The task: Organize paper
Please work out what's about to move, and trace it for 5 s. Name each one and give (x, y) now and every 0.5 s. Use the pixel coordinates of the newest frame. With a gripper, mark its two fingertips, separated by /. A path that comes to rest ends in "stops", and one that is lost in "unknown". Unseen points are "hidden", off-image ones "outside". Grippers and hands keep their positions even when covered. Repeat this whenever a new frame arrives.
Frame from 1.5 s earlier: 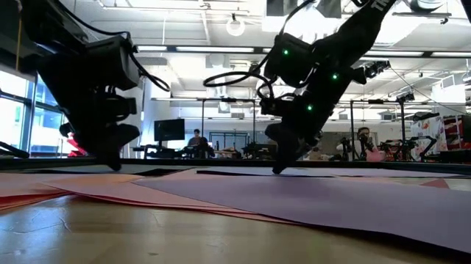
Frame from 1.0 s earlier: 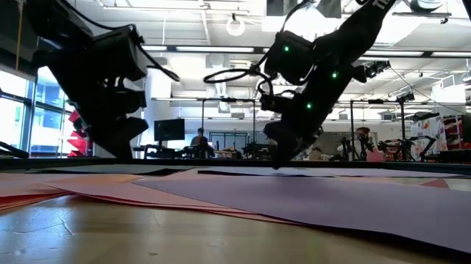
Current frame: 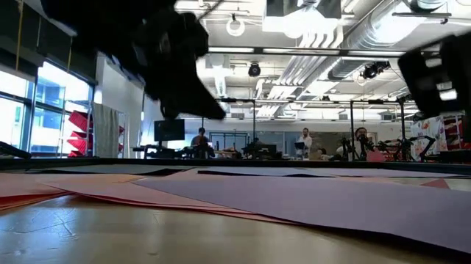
purple paper sheet: (335, 202) (338, 205) (340, 208) (356, 166) (322, 101) (335, 93) (364, 94) (395, 125) (394, 146) (394, 156) (391, 163)
robot's left gripper: (224, 115)/(224, 115) (240, 188)/(240, 188) (237, 181)/(237, 181) (244, 87)/(244, 87) outside outside outside outside outside stops
robot's right gripper: outside outside/(441, 228) outside outside outside (322, 46)/(322, 46) (326, 42)/(326, 42) (353, 107)/(353, 107) (359, 133)/(359, 133) (353, 141)/(353, 141) (355, 150)/(355, 149)

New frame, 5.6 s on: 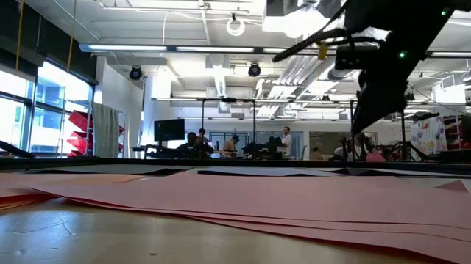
pink paper stack: (287, 205) (287, 205) (287, 205) (302, 202) (309, 209) (308, 214) (308, 216) (303, 217) (302, 217) (294, 218) (287, 218)
robot's left gripper: outside outside (98, 98)/(98, 98) (98, 207)/(98, 207) (93, 183)/(93, 183) (112, 195)/(112, 195) (124, 180)/(124, 180) (122, 195)/(122, 195) (131, 187)/(131, 187) (131, 192)/(131, 192) (119, 182)/(119, 182)
robot's right gripper: (354, 131)/(355, 121) (357, 157)/(362, 152) (371, 136)/(371, 137) (420, 192)/(418, 191) (468, 144)/(466, 144) (453, 190)/(453, 190) outside outside outside outside outside

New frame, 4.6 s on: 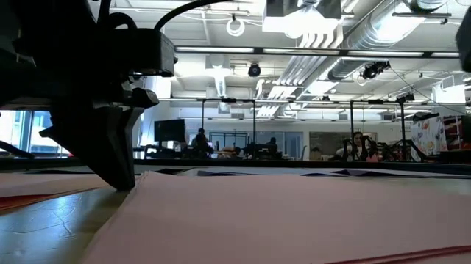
pink paper stack: (291, 218) (285, 218) (278, 218) (283, 218) (289, 218) (292, 218) (300, 218) (308, 218) stops
orange paper stack: (46, 187) (46, 188) (49, 190) (54, 192) (57, 193) (57, 193) (58, 195) stops
blue paper stack: (258, 172) (258, 172) (258, 172) (258, 172) (258, 172) (258, 172) (258, 172) (258, 172) (256, 170) (254, 166) (252, 163)
robot's left gripper: (129, 194)/(129, 194) (122, 184)/(122, 184) (154, 187)/(154, 187) (162, 183)/(162, 183) (163, 145)/(163, 145) (64, 182)/(64, 182) (51, 187)/(51, 187) (69, 150)/(69, 150) (173, 128)/(173, 128) (194, 164)/(194, 164) (198, 172)/(198, 172)
robot's right gripper: outside outside outside outside (312, 126)/(312, 126) (324, 204)/(324, 204) (340, 210)/(340, 210) (327, 140)/(327, 140) (326, 138)/(326, 138) (319, 173)/(319, 173) (305, 176)/(305, 176)

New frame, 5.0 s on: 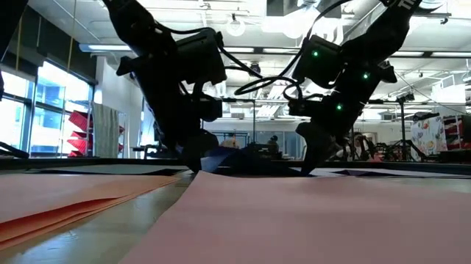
robot's left gripper: (198, 172)/(198, 172) (198, 160)/(198, 160) (186, 171)/(186, 171) (190, 170)/(190, 170) (184, 171)/(184, 171) (189, 169)/(189, 169) (197, 147)/(197, 147) (202, 179)/(202, 179) (216, 170)/(216, 170) (225, 177)/(225, 177) (228, 177)/(228, 177)
robot's right gripper: (305, 176)/(305, 176) (314, 174)/(314, 174) (317, 173)/(317, 173) (309, 170)/(309, 170) (313, 168)/(313, 168) (311, 172)/(311, 172) (295, 153)/(295, 153) (283, 159)/(283, 159) (279, 156)/(279, 156) (272, 164)/(272, 164) (271, 166)/(271, 166)

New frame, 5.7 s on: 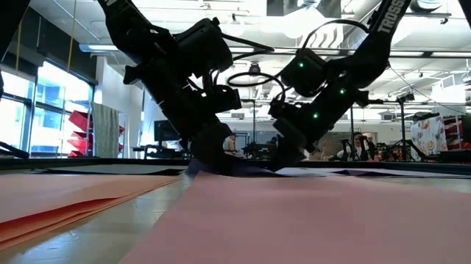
blue paper stack: (244, 168) (253, 172) (253, 172) (254, 172) (256, 172) stops
robot's left gripper: (229, 177)/(229, 177) (246, 148)/(246, 148) (200, 100)/(200, 100) (164, 110)/(164, 110) (165, 110)/(165, 110) (169, 93)/(169, 93) (139, 65)/(139, 65) (136, 63)/(136, 63) (121, 59)/(121, 59) (123, 70)/(123, 70) (122, 65)/(122, 65)
robot's right gripper: (269, 175)/(269, 175) (271, 171)/(271, 171) (269, 153)/(269, 153) (276, 180)/(276, 180) (280, 182)/(280, 182) (282, 141)/(282, 142) (348, 111)/(348, 112) (353, 95)/(352, 95) (356, 109)/(356, 109) (357, 107)/(357, 107) (365, 57)/(364, 57)

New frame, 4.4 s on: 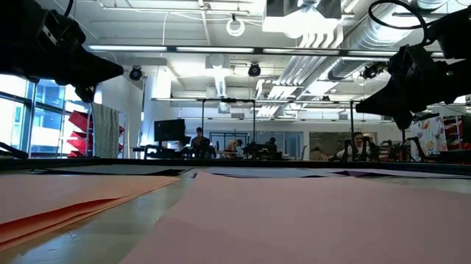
robot's left gripper: (123, 70)/(123, 70) (123, 68)/(123, 68) (121, 59)/(121, 59) (123, 62)/(123, 62) stops
robot's right gripper: (356, 109)/(356, 110) (364, 64)/(364, 65) (364, 64)/(364, 64) (364, 69)/(364, 69) (382, 54)/(382, 54) stops

